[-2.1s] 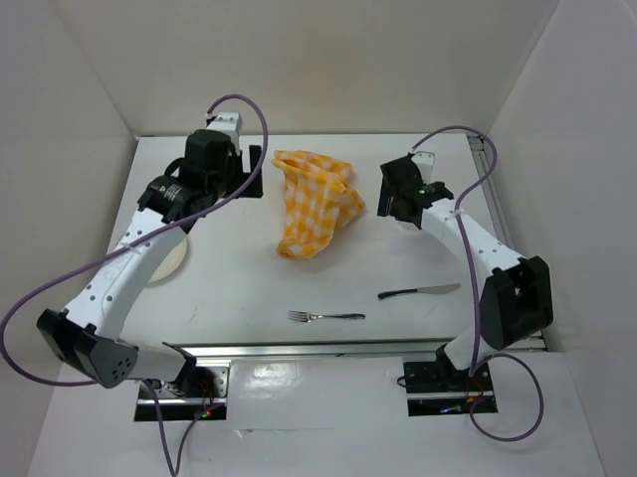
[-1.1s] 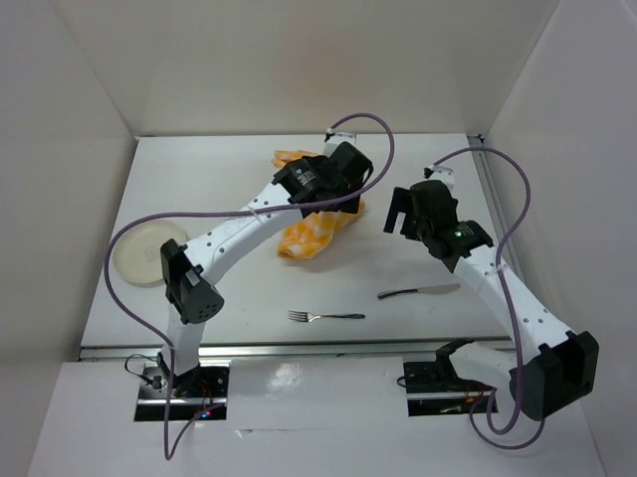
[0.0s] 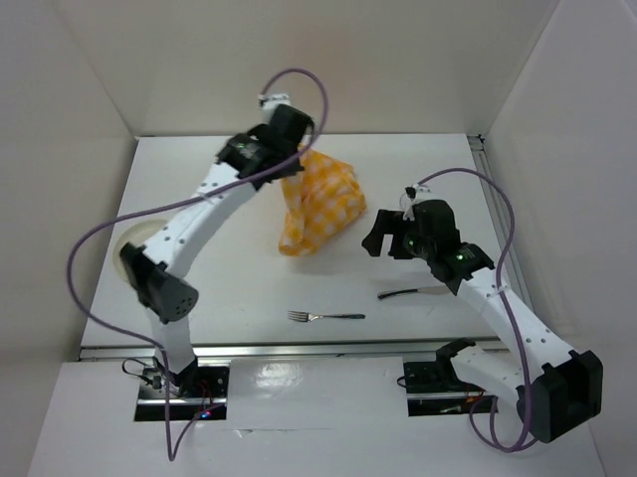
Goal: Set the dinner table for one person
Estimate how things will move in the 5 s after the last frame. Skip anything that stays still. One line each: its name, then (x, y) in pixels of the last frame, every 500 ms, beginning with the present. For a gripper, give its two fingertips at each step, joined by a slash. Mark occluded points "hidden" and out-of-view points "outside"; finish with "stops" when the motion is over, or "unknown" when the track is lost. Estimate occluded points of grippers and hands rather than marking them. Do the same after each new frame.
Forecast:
yellow checkered cloth: (320, 201) (279, 199) (277, 200) (275, 200) (272, 187) (286, 205) (301, 228) stops
robot's left gripper: (287, 164)/(287, 164) (222, 184)/(222, 184) (220, 190)/(220, 190) (217, 189)/(217, 189) (202, 181)/(202, 181) (203, 223)/(203, 223) (203, 236)/(203, 236) stops
robot's right gripper: (363, 242)/(392, 243) (323, 235)/(349, 245) (286, 185)/(312, 201) (297, 192)/(301, 194) (310, 178)/(310, 178) (356, 238)/(385, 247) (369, 261)/(394, 280) (369, 296)/(387, 317) (354, 286)/(368, 309) (351, 257)/(364, 276) (358, 275)/(371, 293)

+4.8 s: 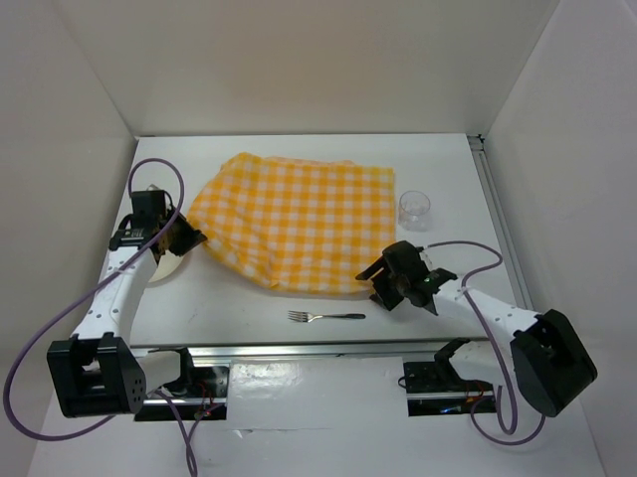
yellow checkered cloth: (300, 226) (300, 226) (300, 226) (300, 226) (299, 224) (298, 218) (291, 164) (284, 132) (281, 138) (279, 145) (282, 132)
robot's left gripper: (203, 238)/(203, 238) (203, 238)/(203, 238) (202, 238)/(202, 238) (202, 239)/(202, 239) (202, 238)/(202, 238) (202, 237)/(202, 237) (204, 199)/(204, 199) (168, 126)/(168, 126) (153, 126)/(153, 126) (130, 98)/(130, 98) (162, 74)/(162, 74)
robot's right gripper: (358, 276)/(371, 295) (366, 251)/(382, 270) (379, 288)/(388, 303) (370, 292)/(376, 301) (356, 279)/(368, 295) (364, 269)/(372, 281) (365, 188)/(365, 188) (390, 131)/(390, 131) (403, 108)/(403, 108) (395, 82)/(395, 82) (390, 60)/(390, 60)

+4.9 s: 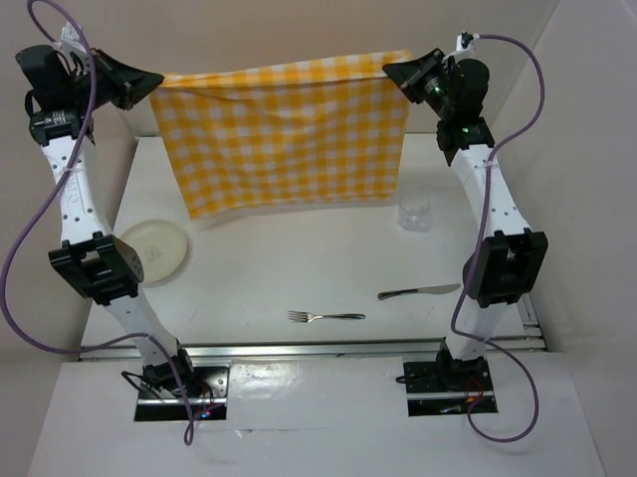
yellow checkered cloth: (282, 134) (286, 122) (290, 179) (292, 205) (296, 208) (299, 213) (301, 221) stops
cream plate: (150, 251) (150, 251) (150, 251) (150, 251) (150, 251) (150, 251) (150, 251) (150, 251) (150, 251) (150, 251) (164, 224)
robot's left gripper: (160, 78)/(160, 78) (176, 107)/(176, 107) (159, 212)/(171, 186) (198, 205)/(198, 205) (216, 227)/(216, 227) (229, 250)/(229, 250) (222, 263)/(222, 263) (157, 230)/(177, 211) (130, 295)/(142, 270) (141, 298)/(147, 279) (143, 278)/(143, 275)
robot's right gripper: (389, 66)/(389, 66) (390, 108)/(390, 108) (403, 190)/(419, 208) (353, 183)/(358, 185) (333, 235)/(336, 236) (346, 248)/(349, 249) (350, 251)/(353, 253) (332, 214)/(357, 222) (327, 223)/(353, 228) stops

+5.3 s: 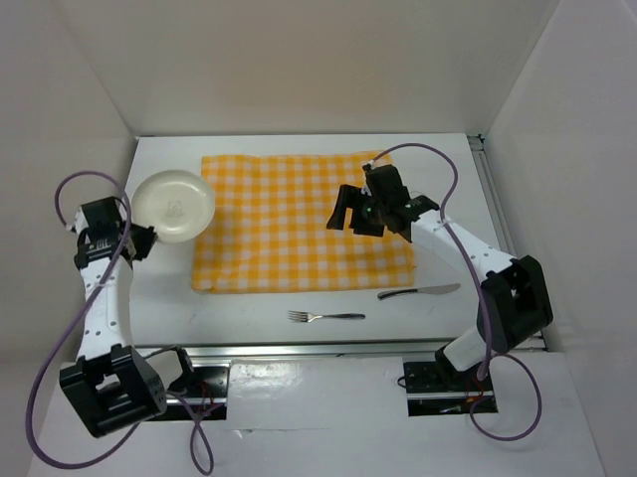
cream plate: (173, 206) (270, 196) (310, 206) (310, 216) stops
clear drinking glass: (414, 211) hidden hidden (416, 212) (417, 212) (416, 190) (391, 165) (368, 169) stops
robot's left gripper: (152, 240)/(153, 237) (249, 208)/(251, 206) (282, 218)/(284, 216) (270, 232)/(290, 223) (261, 221)/(288, 209) (246, 195)/(274, 183) (233, 219)/(261, 209) (222, 250)/(250, 240) (225, 257)/(255, 249) (239, 265)/(270, 259) (206, 230)/(238, 215)
robot's right gripper: (328, 226)/(354, 231) (351, 218)/(377, 225) (410, 211)/(436, 227) (419, 217)/(444, 236) (421, 208)/(441, 224) (435, 208)/(435, 208) (401, 149)/(402, 150) (379, 170)/(380, 170) (365, 168)/(385, 175) (362, 155)/(392, 163) (326, 308)/(346, 296)

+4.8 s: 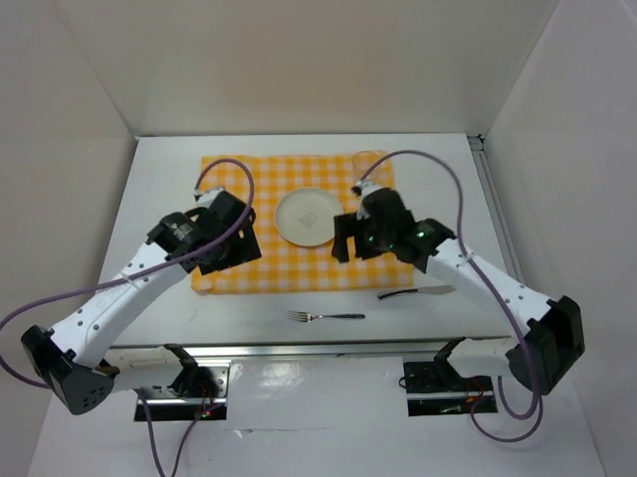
metal fork: (326, 316) (326, 316) (326, 316) (326, 316) (325, 319) (290, 291) (254, 233) (243, 227) (250, 228) stops
robot's left gripper: (222, 264)/(254, 254) (194, 221)/(225, 206) (193, 220)/(223, 204) (190, 219)/(220, 204) (189, 217)/(220, 203) (179, 206)/(208, 189) (153, 211)/(177, 188) (161, 213)/(185, 190) (162, 210)/(186, 188) (173, 202)/(200, 184) (185, 201)/(213, 186)
robot's right gripper: (334, 252)/(362, 245) (323, 325)/(339, 309) (319, 319)/(331, 301) (322, 325)/(329, 311) (321, 318)/(321, 318) (270, 278)/(270, 278) (248, 227)/(248, 227) (245, 224)/(245, 224) (238, 214)/(255, 217) (300, 192)/(331, 201) (406, 280)/(420, 293)

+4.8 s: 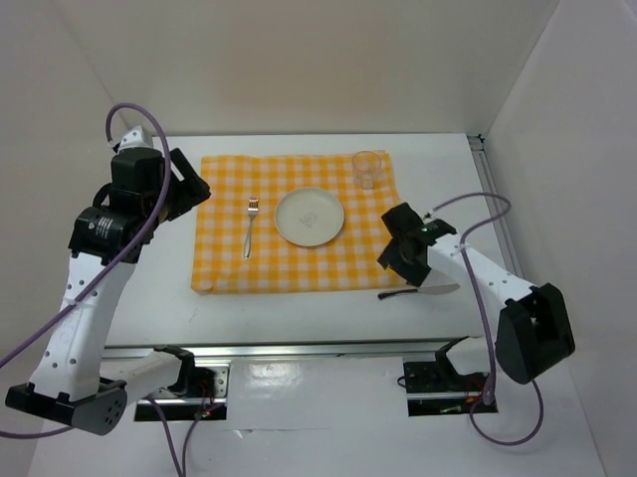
metal table knife: (419, 291) (419, 291) (419, 291) (419, 289) (421, 293) (422, 295) (422, 295) (418, 290) (415, 285) (422, 279) (417, 256)
robot's left gripper: (178, 200)/(207, 184) (188, 202)/(216, 188) stops
robot's right gripper: (387, 266)/(408, 281) (412, 283)/(421, 292) (411, 285)/(419, 293) (411, 285)/(418, 293) (413, 286)/(428, 301) (419, 289)/(428, 298) (404, 287)/(420, 300) (403, 292)/(410, 298) (406, 291)/(413, 298) (413, 294)/(415, 296) (418, 256)/(421, 258)

